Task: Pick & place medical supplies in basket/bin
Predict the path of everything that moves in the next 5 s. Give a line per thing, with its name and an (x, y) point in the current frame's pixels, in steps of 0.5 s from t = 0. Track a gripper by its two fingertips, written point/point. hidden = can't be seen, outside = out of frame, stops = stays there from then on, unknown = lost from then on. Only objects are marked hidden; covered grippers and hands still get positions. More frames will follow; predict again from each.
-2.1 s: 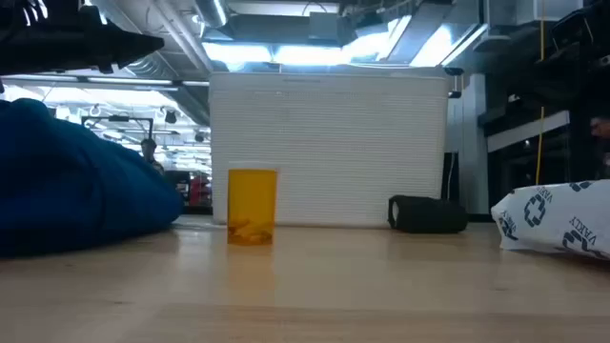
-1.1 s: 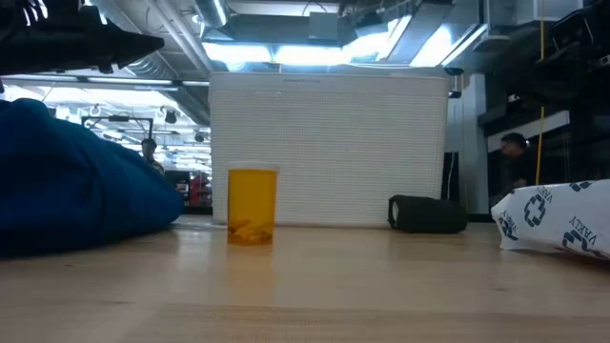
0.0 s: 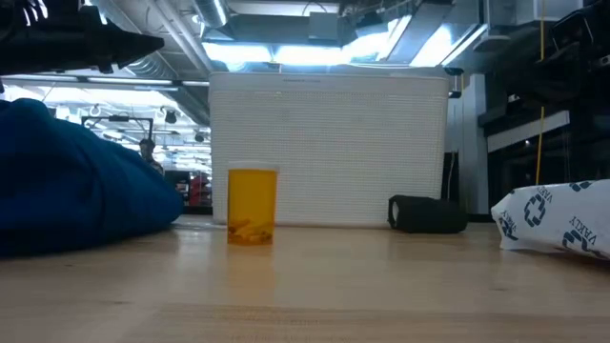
robot's left gripper: (164, 42)/(164, 42) (164, 42)/(164, 42) (164, 42)/(164, 42) (164, 42)/(164, 42) (164, 42)/(164, 42) (164, 43)/(164, 43) (169, 45)/(169, 45) (182, 52)/(182, 52) (185, 45)/(185, 45) stops
robot's right gripper: (501, 65)/(500, 66) (501, 65)/(500, 66) (501, 65)/(500, 66) (501, 65)/(500, 66) (500, 61)/(500, 61) (501, 65)/(500, 65) (499, 63)/(499, 63) (495, 56)/(495, 57) (481, 31)/(481, 31) (443, 66)/(443, 66) (434, 114)/(432, 114)

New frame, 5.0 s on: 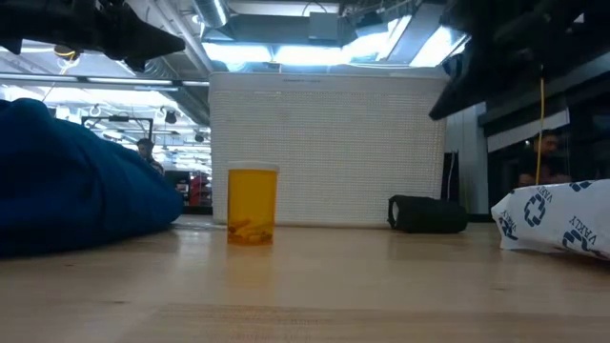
black rolled bandage: (427, 214) (427, 214) (427, 214) (424, 217) (421, 218) (420, 218) (427, 213) (415, 150) (383, 29) (384, 14) (390, 5)
robot's left gripper: (186, 47)/(185, 47) (191, 61)/(191, 61) (192, 67)/(192, 67) stops
robot's right gripper: (434, 114)/(432, 114) (450, 163)/(437, 154) (439, 195)/(429, 176) (428, 213)/(423, 193) (427, 226)/(422, 206) (425, 218)/(425, 215) (430, 203)/(429, 200) (416, 127)/(415, 126) (390, 5)/(390, 8) outside outside

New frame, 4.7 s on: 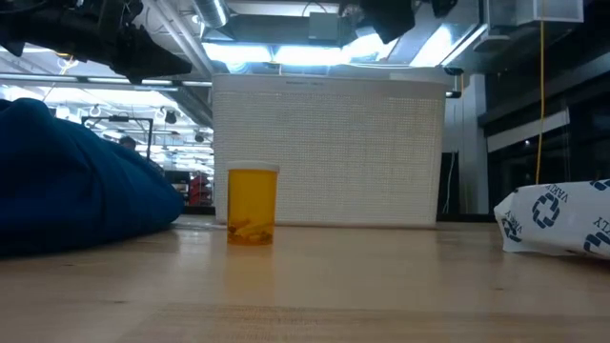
black rolled bandage: (384, 9) (395, 2) (381, 1) (368, 34) (373, 64) (363, 78) (363, 106) (363, 136) (363, 151) (363, 160) (360, 171)
robot's right gripper: outside outside outside (372, 25)/(373, 26) (374, 56)/(375, 56) (369, 74)/(370, 74) (362, 111)/(362, 111) (358, 137)/(359, 137) (363, 152)/(364, 152) stops

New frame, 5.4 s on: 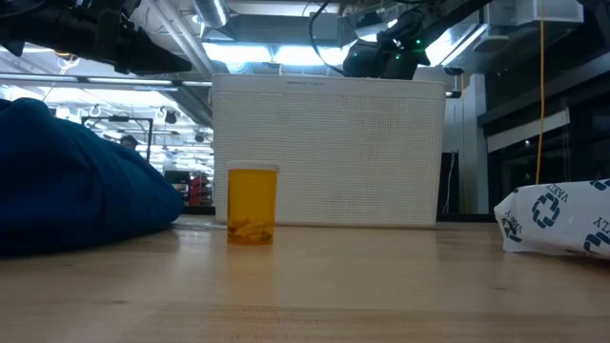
robot's left gripper: (192, 68)/(192, 68) (192, 68)/(192, 68) (192, 65)/(192, 65) (186, 33)/(186, 33) (155, 45)/(155, 45) (102, 52)/(102, 51) (88, 65)/(92, 59) (50, 83)/(66, 72) (56, 90)/(74, 82) (64, 90)/(81, 82) (63, 91)/(84, 82)
robot's right gripper: (365, 155)/(370, 156) (356, 119)/(359, 120) (361, 55)/(361, 55) (371, 29)/(371, 30) (375, 68)/(375, 68) stops

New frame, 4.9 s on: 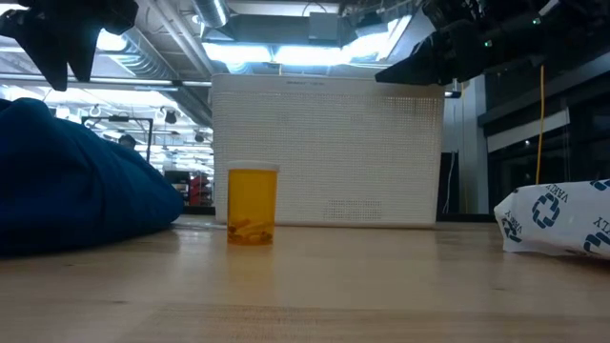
blue folded cloth: (74, 183) (74, 183) (74, 183) (74, 183) (74, 183) (75, 183) (80, 186) (84, 188) (83, 186) (81, 176) (97, 176)
robot's left gripper: (63, 91)/(84, 82) (62, 94)/(82, 79) (56, 93)/(82, 76) (57, 93)/(85, 78) (7, 132)/(41, 122) (18, 166)/(60, 142) (1, 237)/(58, 200) outside/(59, 209) outside/(41, 222) (15, 242)/(31, 234) (74, 218)/(75, 218)

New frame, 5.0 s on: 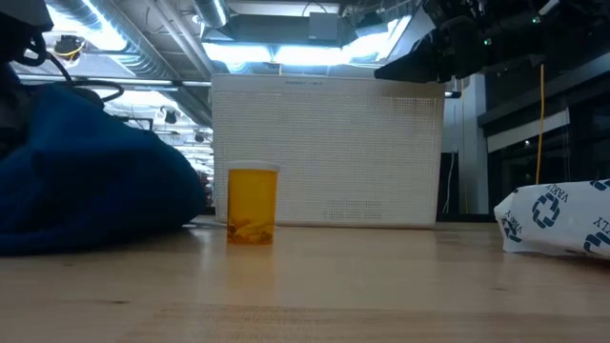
blue folded cloth: (97, 176) (145, 183) (168, 137) (185, 78) (202, 19) hidden hidden hidden (269, 10) (281, 32) (289, 46)
orange pill bottle: (252, 204) (267, 204) (272, 204) stops
robot's left gripper: (74, 218)/(75, 218) (105, 168)/(106, 167) (128, 85)/(129, 84) outside outside outside outside outside outside outside (267, 26)/(267, 26)

